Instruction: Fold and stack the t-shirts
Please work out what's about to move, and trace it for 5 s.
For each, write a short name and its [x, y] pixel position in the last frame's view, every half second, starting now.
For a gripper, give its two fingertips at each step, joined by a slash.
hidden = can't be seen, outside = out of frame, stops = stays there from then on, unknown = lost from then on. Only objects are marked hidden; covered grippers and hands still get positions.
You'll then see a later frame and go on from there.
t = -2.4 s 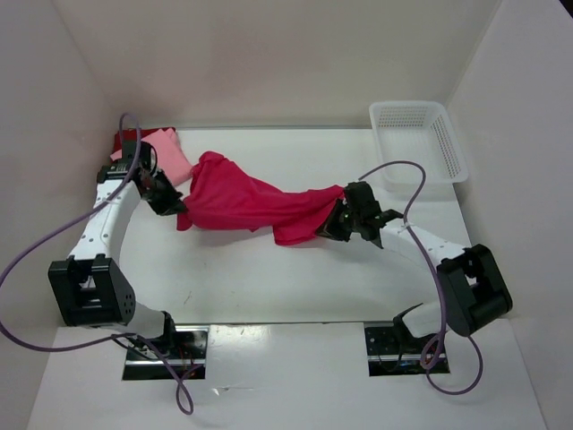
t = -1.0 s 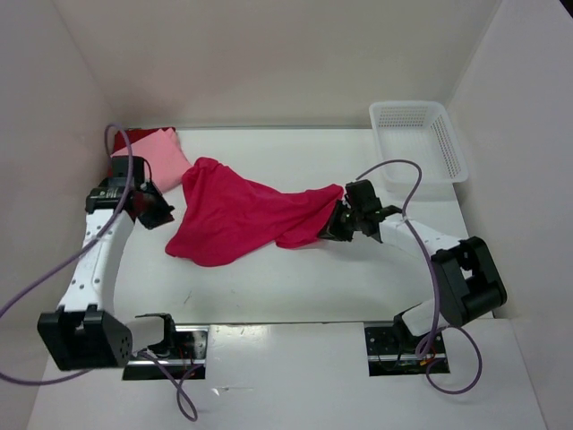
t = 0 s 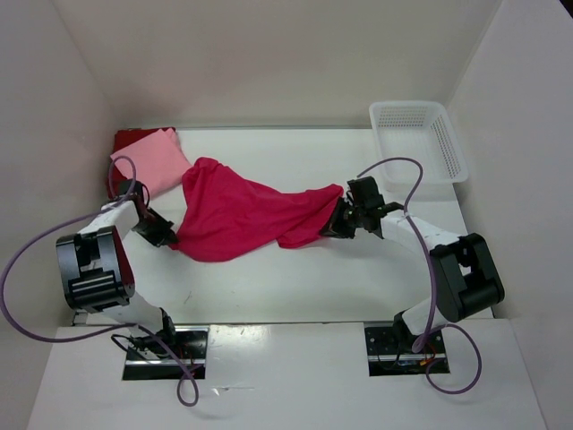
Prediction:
robot's left gripper: [177, 241]/[177, 241] [183, 206]/[183, 206] [204, 220]/[204, 220] [178, 232]/[189, 223] [181, 254]/[190, 243] [197, 243]/[198, 242] [182, 240]/[182, 240] [172, 262]/[177, 256] [175, 256]/[176, 254] [172, 269]/[180, 255] [178, 267]/[180, 264]
robot's right gripper: [320, 233]/[320, 233] [322, 228]/[322, 228] [331, 218]/[331, 218] stops

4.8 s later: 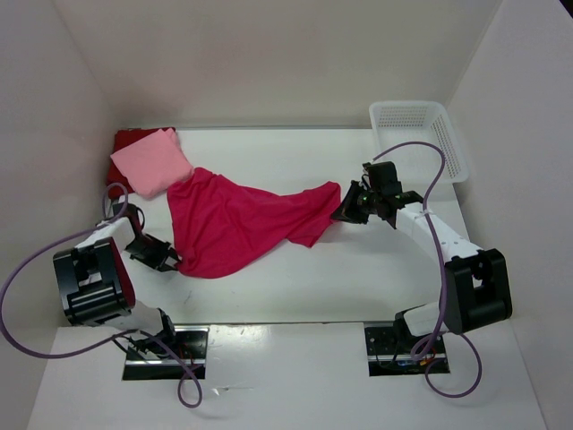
crimson t-shirt: [236, 221] [241, 217] [279, 181] [303, 155] [273, 177] [296, 92] [280, 161] [279, 182] [279, 184] [279, 183] [283, 199]
robot's left gripper: [176, 268]/[179, 262] [181, 260]/[181, 260] [162, 142]/[162, 142] [133, 59]/[133, 59] [172, 120]/[172, 120] [153, 63]/[153, 63] [184, 199]/[184, 198] [173, 241]/[178, 228] [194, 251]/[201, 238] [193, 236]/[193, 236] [189, 251]/[189, 251]
robot's right gripper: [332, 216]/[332, 216] [332, 215]/[332, 215] [357, 137]/[357, 137] [447, 41]/[447, 41] [343, 64]/[343, 64] [389, 14]/[389, 14] [358, 207]/[358, 207] [357, 232]/[357, 232] [357, 231]/[357, 231] [357, 231]/[357, 231] [358, 250]/[358, 250]

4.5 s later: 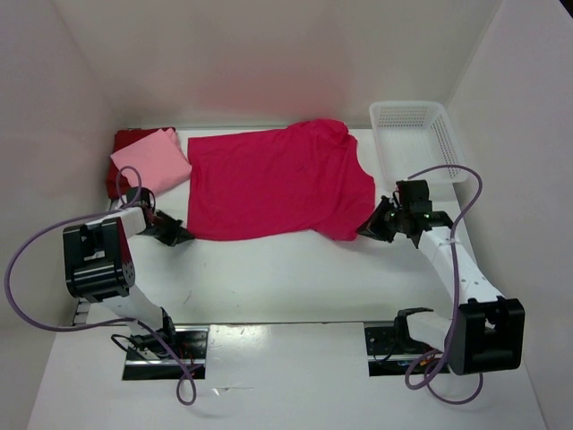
crimson t-shirt: [279, 183] [283, 199] [285, 204] [285, 198] [288, 192] [288, 190] [288, 190] [288, 193] [288, 197] [286, 203] [282, 210]
robot's left gripper: [193, 236]/[193, 236] [190, 250]/[190, 250] [182, 243]/[182, 243] [183, 216]/[183, 216] [191, 194]/[191, 194] [179, 208]/[184, 198] [189, 238]/[192, 231] [193, 231]/[193, 231] [192, 231]/[192, 231] [182, 254]/[182, 254] [180, 274]/[189, 251]
robot's right gripper: [357, 231]/[357, 231] [357, 248]/[357, 248] [365, 257]/[365, 257] [360, 192]/[360, 192] [357, 174]/[357, 174] [358, 170]/[360, 171] [363, 228]/[370, 234] [372, 234]/[379, 240] [380, 231]/[380, 231] [385, 243]/[385, 243] [378, 237]/[384, 246]

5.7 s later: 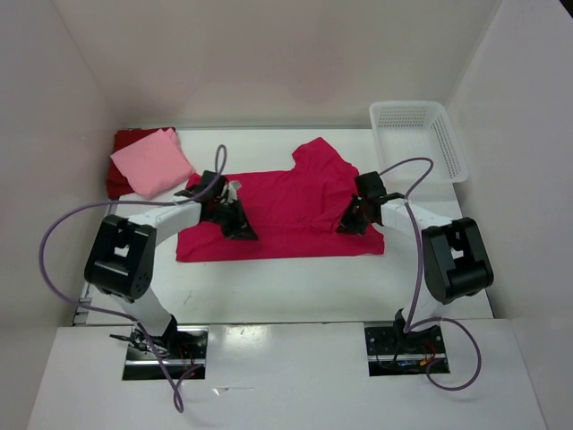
crimson t-shirt: [282, 210] [282, 210] [282, 210] [281, 209] [280, 207] [277, 205] [278, 205] [280, 207] [285, 214] [288, 222] [288, 222]
robot's left gripper: [257, 237]/[257, 237] [266, 250]/[266, 250] [264, 249]/[264, 249] [262, 246]/[262, 246] [256, 245]/[256, 245] [251, 242]/[251, 242] [275, 234]/[276, 234] [296, 236]/[297, 236] [300, 258]/[301, 258] [297, 256]/[299, 255] [272, 238]/[274, 238]
robot's right gripper: [337, 230]/[337, 230] [331, 225]/[331, 225] [309, 185]/[310, 185] [340, 223]/[340, 223] [330, 213]/[330, 213] [314, 189]/[314, 189] [335, 210]/[335, 210] [366, 219]/[366, 219] [376, 244]/[376, 244] [338, 230]/[339, 231] [338, 228]/[342, 231]

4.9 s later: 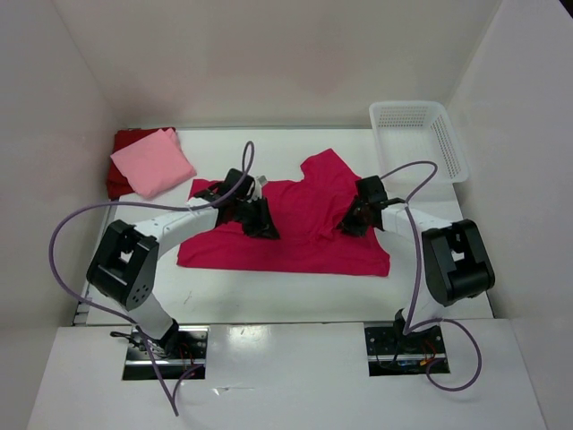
crimson t-shirt: [288, 222] [288, 222] [288, 222] [288, 222] [288, 222] [288, 222] [288, 223] [291, 238] stops
robot's left gripper: [277, 238]/[279, 237] [257, 238]/[259, 237] [246, 243]/[248, 242] [243, 244]/[245, 243] [243, 244]/[245, 243] [241, 244]/[242, 243] [223, 263]/[225, 261] [226, 284]/[227, 282] [202, 190]/[202, 190] [186, 201]/[193, 195] [188, 199]/[193, 195]
robot's right gripper: [337, 228]/[341, 231] [340, 230]/[344, 232] [337, 232]/[342, 235] [337, 227]/[337, 227] [324, 209]/[325, 210] [333, 213]/[333, 213] [348, 249]/[348, 249] [346, 268]/[346, 268] [334, 217]/[334, 217] [325, 211]/[325, 211] [324, 211]/[324, 211]

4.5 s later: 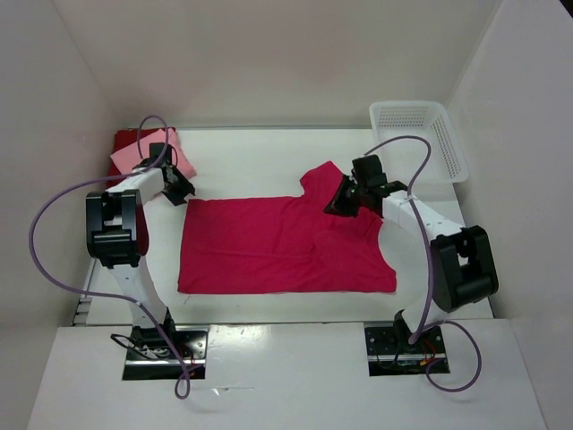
crimson t-shirt: [288, 240] [288, 240] [288, 240] [288, 240] [288, 240] [288, 240] [288, 240] [288, 240] [288, 242] [286, 250] [286, 258]
robot's left gripper: [186, 201]/[193, 195] [188, 199]/[193, 195] [189, 199]/[189, 199] [191, 196]/[191, 196] [192, 196]/[192, 196] [193, 196]/[193, 196] [193, 197]/[193, 197] [194, 195]/[194, 195] [190, 198]/[190, 198] [178, 213]/[178, 213] [180, 234]/[180, 234]
robot's right gripper: [325, 211]/[325, 211] [324, 211]/[324, 211] [319, 174]/[324, 177] [329, 160]/[340, 163] [329, 161]/[335, 162] [330, 161]/[330, 161] [325, 155]/[332, 157] [329, 162]/[329, 162] [342, 169]/[342, 169] [368, 212]/[368, 212] [378, 244]/[378, 244]

